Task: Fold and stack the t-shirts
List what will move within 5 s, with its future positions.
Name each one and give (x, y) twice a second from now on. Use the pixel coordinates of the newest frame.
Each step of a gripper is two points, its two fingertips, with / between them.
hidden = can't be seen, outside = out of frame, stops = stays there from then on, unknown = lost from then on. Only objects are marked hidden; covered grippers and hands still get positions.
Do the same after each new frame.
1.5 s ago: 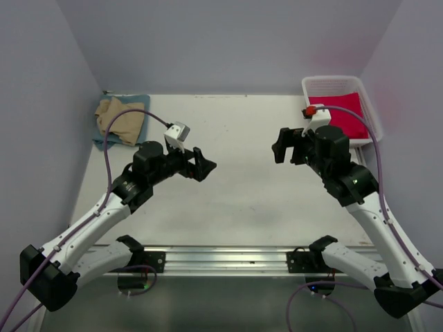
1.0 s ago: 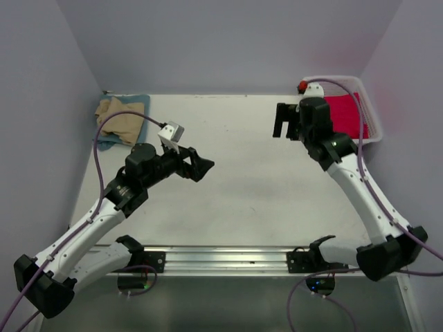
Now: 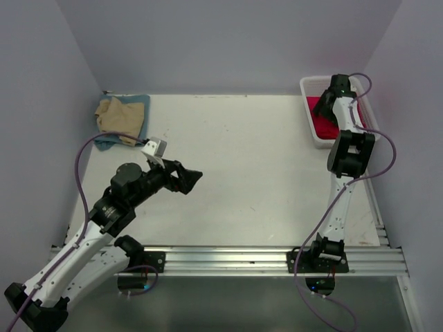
bright red t-shirt: (336, 117) (335, 113) (334, 109) (307, 117) (241, 143) (247, 159) stops
white plastic basket: (339, 111) (335, 115) (332, 119) (332, 119) (334, 118) (334, 118) (334, 118) (336, 118) (339, 117) stops
robot's left gripper: (182, 163)/(201, 172) (179, 167)/(199, 175) (182, 170)/(201, 177) (180, 170)/(199, 178) (174, 170)/(193, 178) (168, 173)/(188, 177) (182, 176)/(201, 180) (197, 185)/(214, 185) (212, 199)/(228, 198) (204, 193)/(222, 189) (201, 185)/(219, 178)
robot's right gripper: (318, 117)/(334, 125) (325, 120)/(325, 120) (336, 91)/(336, 91) (303, 98)/(303, 98) (252, 106)/(252, 106) (246, 139)/(263, 142) (268, 133)/(270, 133) (297, 136)/(297, 136) (310, 146)/(310, 146) (302, 139)/(302, 139) (303, 147)/(303, 147)

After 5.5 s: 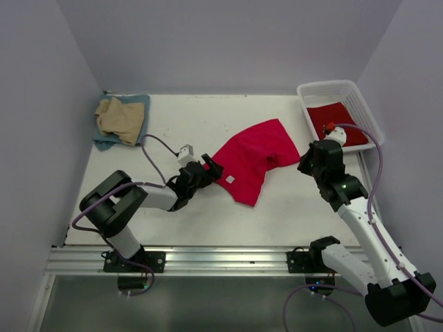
bright red t-shirt: (248, 159) (231, 148) (214, 137) (208, 143) (209, 158) (209, 165) (209, 167) (209, 167) (209, 168) (208, 173) (208, 174)
robot's left gripper: (206, 175)/(222, 167) (206, 165)/(206, 165) (180, 112)/(180, 112) (209, 145)/(209, 145) (195, 196)/(195, 196) (179, 201)/(197, 196) (193, 169)/(216, 167) (198, 150)/(220, 148) (194, 155)/(216, 153) (180, 177)/(202, 175) (172, 176)/(194, 172)
robot's right gripper: (302, 158)/(302, 158) (301, 164)/(301, 164) (299, 165)/(299, 165) (298, 166)/(298, 166) (295, 162)/(295, 162) (274, 154)/(283, 156) (259, 149)/(261, 149) (252, 151)/(254, 151) (253, 153)/(254, 153) stops

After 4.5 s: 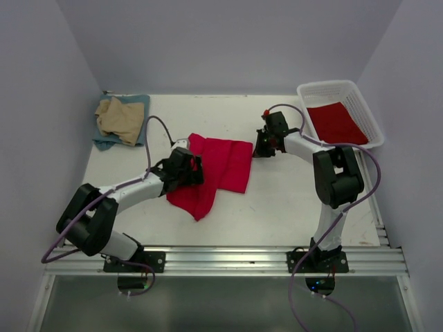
bright red t-shirt: (208, 173) (208, 174) (208, 175) (208, 175) (208, 175) (207, 174) (204, 167) (191, 141) (184, 147) (182, 154) (177, 156)
robot's left gripper: (180, 179)/(201, 177) (172, 173)/(194, 170) (174, 194)/(188, 186) (172, 200)/(183, 186) (183, 184)/(191, 170) (187, 173)/(187, 173) (195, 132)/(195, 132) (164, 74)/(164, 74) (158, 76)/(158, 76) (155, 84)/(155, 84) (147, 89)/(147, 89)
robot's right gripper: (254, 156)/(254, 156) (254, 156)/(254, 156) (255, 156)/(255, 156) (255, 157)/(255, 157) (255, 157)/(255, 157) (255, 157)/(255, 157) (250, 153)/(255, 154) (247, 146)/(253, 147) (222, 149)/(226, 153) (202, 178)/(202, 178) (204, 174)/(205, 175)

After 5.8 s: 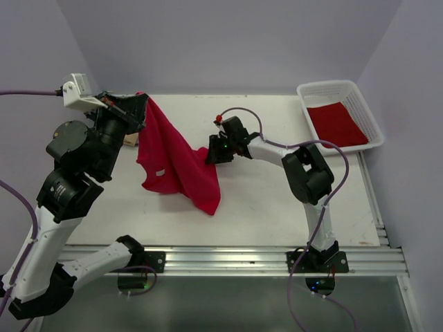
bright red t-shirt: (176, 157) (177, 161) (199, 141) (222, 165) (222, 172) (221, 174) (222, 176) (223, 177) (224, 178) (223, 178) (219, 176)
robot's left gripper: (144, 93)/(144, 93) (142, 98)/(142, 98) (150, 109)/(150, 109) (156, 118)/(156, 118) (154, 119)/(154, 119) (153, 122)/(153, 122) (153, 124)/(153, 124) (153, 124)/(153, 124) (152, 125)/(152, 125) (151, 127)/(151, 127) (148, 131)/(148, 131)
robot's right gripper: (207, 163)/(213, 162) (216, 165)/(216, 165) (272, 108)/(272, 108) (274, 190)/(274, 190) (261, 192)/(275, 190) (275, 187)/(288, 188) (268, 206)/(274, 207) (267, 207)/(279, 209) (271, 202)/(279, 203) (273, 198)/(274, 198) (282, 188)/(282, 188)

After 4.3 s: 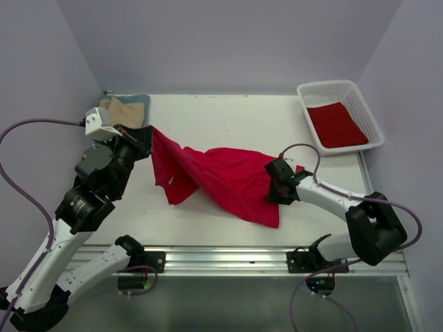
bright red t-shirt: (224, 178) (222, 178) (213, 173) (206, 175) (204, 183) (203, 186) (201, 187) (201, 186) (203, 183) (211, 170) (213, 139)
robot's left gripper: (150, 126)/(150, 126) (148, 129)/(148, 129) (144, 132)/(144, 132) (127, 126)/(127, 126) (130, 130)/(130, 130) (131, 131)/(131, 131) (131, 131)/(131, 131) (131, 131)/(131, 131) (131, 132)/(131, 132) (138, 121)/(138, 121) (123, 72)/(123, 72)
robot's right gripper: (271, 200)/(278, 201) (276, 196)/(276, 196) (291, 167)/(291, 167) (289, 169)/(289, 169) (277, 211)/(277, 211) (268, 211)/(272, 212) (266, 213)/(269, 213) (267, 217)/(268, 217) (266, 208)/(266, 208) (285, 152)/(285, 152) (330, 98)/(330, 98)

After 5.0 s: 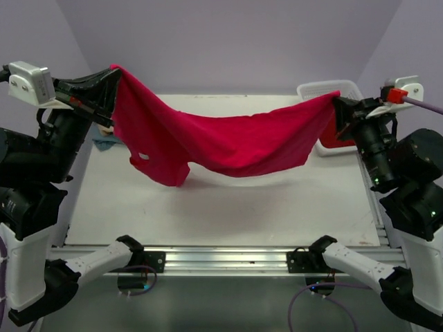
bright red t-shirt: (213, 137) (219, 139) (273, 135) (288, 164) (301, 174) (248, 168) (258, 136) (294, 182) (211, 141) (199, 128) (193, 118)
robot's left gripper: (119, 66)/(119, 66) (147, 13)/(147, 13) (247, 103)/(247, 103) (225, 108)/(225, 108) (270, 195)/(270, 195) (157, 87)/(157, 87) (249, 178)/(249, 178) (218, 87)/(218, 87) (138, 80)/(138, 80) (140, 107)/(140, 107) (100, 41)/(100, 41)
robot's right gripper: (335, 94)/(335, 94) (340, 69)/(340, 69) (343, 64)/(343, 64) (351, 59)/(351, 59) (401, 81)/(401, 81) (305, 59)/(305, 59) (389, 79)/(389, 79) (360, 54)/(360, 54) (289, 106)/(289, 106) (288, 114)/(288, 114) (297, 57)/(297, 57)

